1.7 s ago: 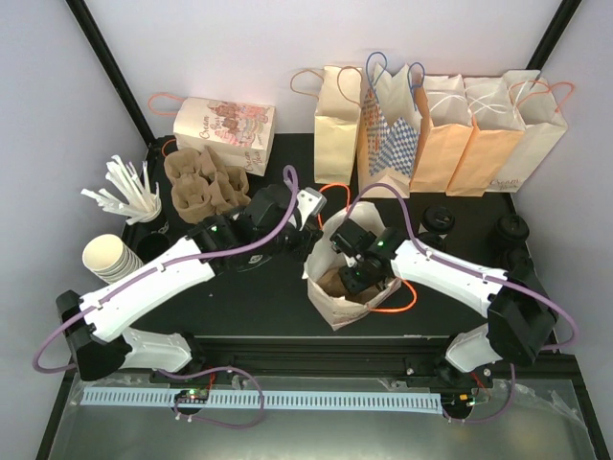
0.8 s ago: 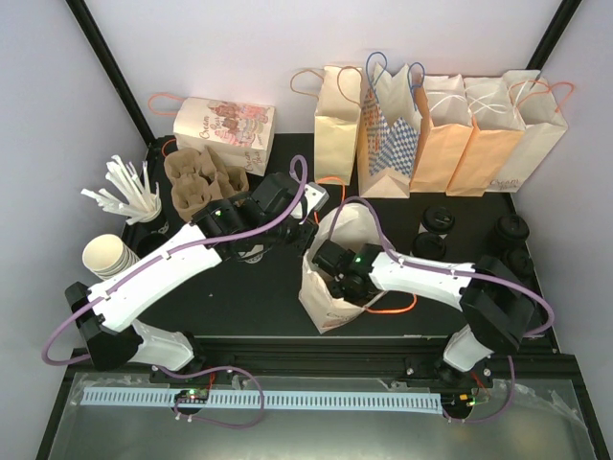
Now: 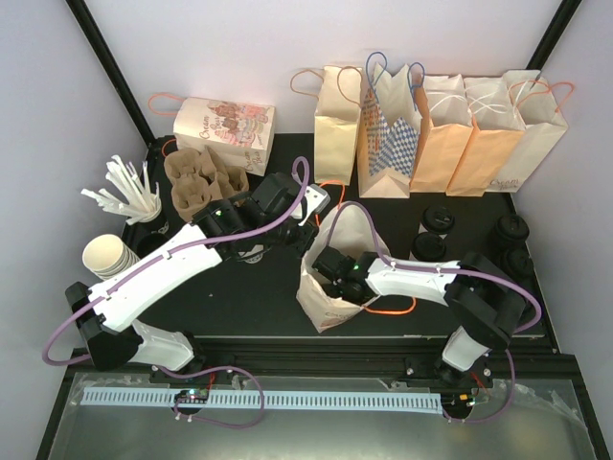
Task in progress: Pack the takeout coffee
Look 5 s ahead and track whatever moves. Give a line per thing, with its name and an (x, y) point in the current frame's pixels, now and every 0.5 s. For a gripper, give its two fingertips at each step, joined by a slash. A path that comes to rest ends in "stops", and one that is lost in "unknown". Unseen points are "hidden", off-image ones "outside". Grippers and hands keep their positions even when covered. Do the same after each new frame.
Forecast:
printed paper bag with orange handles: (341, 268) (340, 268) (341, 266) (345, 267) (332, 261) (315, 254) (314, 254) stops
brown pulp cup carrier: (336, 287) hidden hidden (342, 283) (330, 274) (312, 264) stops
white coffee cup with black lid: (425, 255) (425, 255) (425, 255) (425, 255) hidden (425, 255) (425, 255) (425, 255) (425, 255) (425, 250) (419, 224)
left gripper: (306, 253)/(309, 250) (305, 253)/(309, 250) (301, 255)/(305, 252) (298, 257)/(302, 254) (292, 259)/(297, 256) (284, 262)/(289, 259) (281, 263)/(292, 252) (279, 260)/(300, 233) (268, 256)/(287, 224) (266, 249)/(283, 219) (275, 241)/(291, 214)
right gripper: (329, 291)/(337, 299) (327, 291)/(336, 298) (324, 288)/(336, 299) (320, 278)/(333, 295) (326, 248)/(338, 273) (358, 227)/(372, 255) (403, 237)/(425, 260) (407, 246)/(442, 266) (410, 241)/(444, 258) (413, 234)/(444, 253) (416, 208)/(432, 231)

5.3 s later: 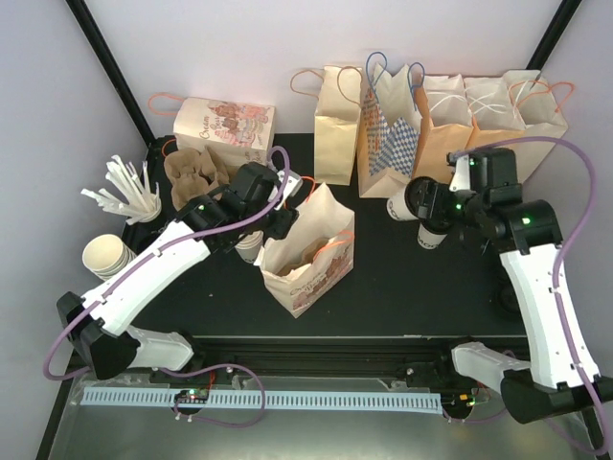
printed paper bag with orange handles: (310, 252) (308, 252) (298, 246) (300, 251) (314, 261) (314, 268) (316, 274) (323, 280) (334, 288) (342, 290) (342, 288)
brown pulp cup carrier: (308, 266) (308, 266) (301, 257) (304, 246) (305, 251) (307, 258) (310, 264) (316, 268) (321, 279) hidden hidden
white coffee cup with black lid: (412, 200) (367, 199) (337, 220) (332, 263) (337, 285) (330, 274) (327, 269) (336, 275) (339, 273) (343, 274) (344, 275)
left gripper: (281, 239)/(298, 214) (274, 245)/(290, 224) (263, 248)/(268, 244) (266, 255)/(271, 251) (275, 277)/(280, 273) (281, 278)/(286, 274) (287, 279)/(292, 275) (293, 282)/(298, 278) (302, 292)/(307, 288) (309, 301)/(315, 296) (310, 295)/(324, 279)
right gripper: (417, 186)/(418, 212) (380, 192)/(383, 212) (352, 208)/(353, 232) (336, 249)/(334, 275) (340, 275)/(329, 296) (338, 267)/(322, 287) (339, 264)/(319, 283) (350, 268)/(327, 284) (350, 264)/(328, 279) (351, 265)/(332, 282) (353, 265)/(334, 283)

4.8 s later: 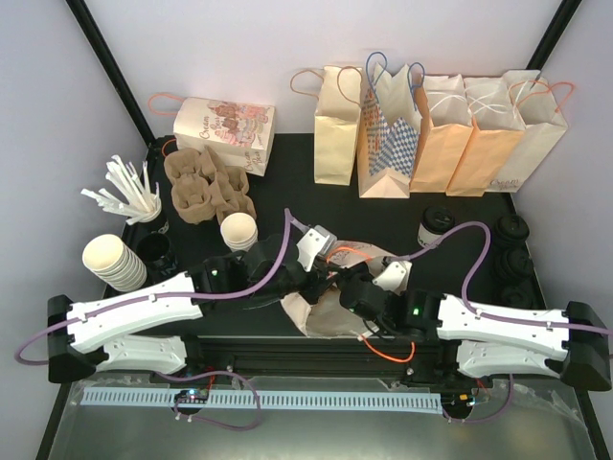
printed paper bag with orange handles: (344, 289) (340, 285) (342, 290) (343, 294) (343, 293) (344, 291) (343, 287) (343, 284) (339, 278) (338, 278) (340, 273)
left gripper: (312, 303)/(318, 297) (307, 284)/(333, 253) (309, 264)/(326, 241) (310, 246)/(318, 230) (316, 248)/(323, 236) (322, 249)/(328, 241) (323, 249)/(329, 242) (321, 246)/(327, 240) (321, 240)/(327, 234) stops
right gripper: (353, 265)/(334, 283) (352, 265)/(332, 283) (356, 275)/(337, 293) (360, 283)/(342, 303) (356, 279)/(338, 298) (352, 275)/(333, 293) (351, 271)/(332, 290) (349, 269)/(330, 289) (337, 265)/(321, 287) (335, 263)/(319, 285) (338, 258)/(322, 281)

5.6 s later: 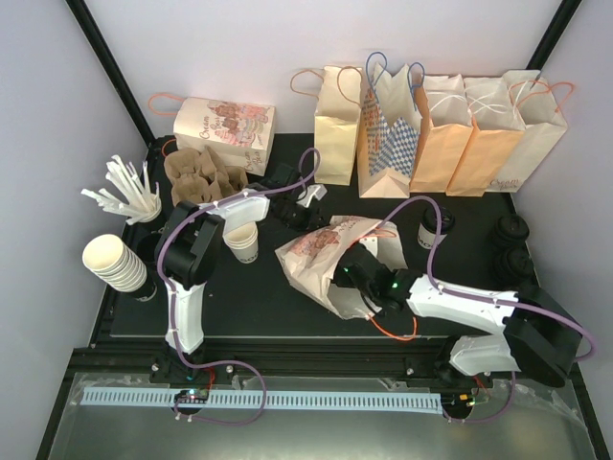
printed paper bag with orange handles: (342, 265) (350, 265) (357, 264) (363, 264) (355, 260) (353, 257) stops
left gripper: (318, 233)/(326, 226) (319, 237)/(326, 230) (321, 241)/(327, 233) (320, 241)/(326, 233) (306, 238)/(310, 228) (293, 238)/(303, 226) (302, 228)/(307, 220) (319, 236)/(327, 227) (321, 264)/(327, 255) (320, 283)/(324, 277) (321, 285)/(324, 279)
right gripper: (342, 251)/(329, 274) (352, 249)/(340, 274) (361, 248)/(351, 274) (370, 245)/(361, 273) (360, 243)/(357, 270) (348, 224)/(353, 254) (355, 191)/(359, 221) (401, 219)/(400, 245) (420, 212)/(423, 239) (424, 211)/(452, 233) (424, 211)/(452, 231)

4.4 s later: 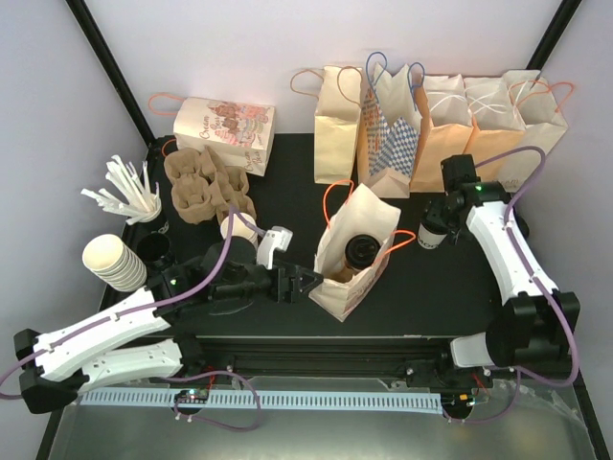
printed paper bag with orange handles: (353, 255) (353, 255) (353, 255) (353, 255) (353, 255) (352, 255) (352, 253) (358, 256) (367, 262) (375, 267) (377, 262)
brown pulp cup carrier: (352, 268) (352, 268) (352, 268) (352, 268) (352, 268) (352, 268) (352, 267) (356, 268) (362, 273) (367, 276) hidden
white coffee cup with black lid: (361, 255) (361, 255) (361, 255) (361, 255) (361, 255) (361, 255) (362, 254) (367, 260) (373, 274) (379, 284) (384, 280)
white coffee cup with black lid: (435, 227) (435, 227) (435, 227) (435, 226) (426, 193) (405, 183) (389, 205) (377, 227) (361, 239) (350, 243) (361, 231)
left gripper: (320, 283)/(324, 277) (321, 284)/(324, 279) (321, 286)/(325, 281) (322, 287)/(326, 283) (326, 283)/(329, 278) (328, 277)/(330, 271) (320, 267)/(322, 259) (321, 252)/(324, 244) (335, 234)/(339, 226) (348, 214)/(354, 208) (337, 202)/(341, 192)
right gripper: (424, 211)/(452, 233) (424, 211)/(452, 231) (424, 211)/(452, 229) (423, 209)/(452, 226) (429, 182)/(435, 205) (419, 175)/(416, 199) (405, 194)/(403, 217) (390, 212)/(391, 237) (370, 223)/(373, 249) (355, 227)/(360, 254) (360, 217)/(365, 245)

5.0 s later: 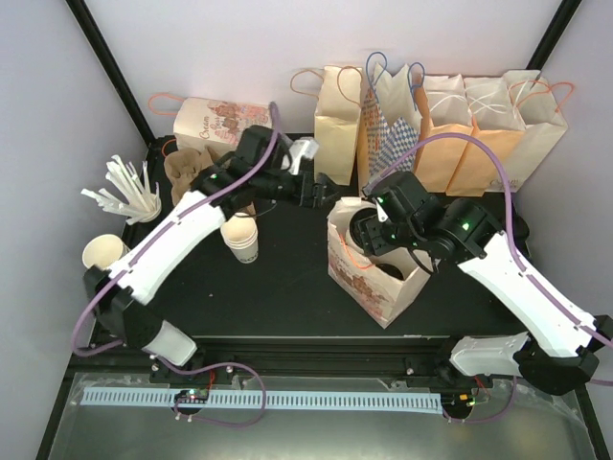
printed paper bag with orange handles: (377, 262) (378, 262) (378, 263) (379, 264) (379, 264) (378, 264) (375, 266) (369, 268) (367, 269) (367, 268) (372, 267)
white coffee cup with black lid: (362, 230) (359, 234) (352, 237) (348, 238) (350, 239) (353, 239) (350, 245) (356, 251) (358, 253) (357, 251) (354, 247)
left gripper: (336, 201)/(340, 191) (314, 228)/(317, 221) (324, 240)/(328, 230) (336, 251)/(335, 232) (345, 264)/(343, 247) (343, 275)/(344, 263) (315, 244)/(319, 234) (308, 241)/(311, 233) (315, 225)/(318, 218) (325, 232)/(330, 224) (327, 231)/(334, 223)
right gripper: (360, 217)/(365, 244) (356, 221)/(363, 248) (349, 224)/(356, 251) (345, 226)/(353, 252) (346, 226)/(355, 252) (349, 226)/(358, 253) (346, 233)/(355, 259) (352, 240)/(360, 265) (355, 241)/(362, 267) (354, 240)/(362, 267) (350, 238)/(360, 264)

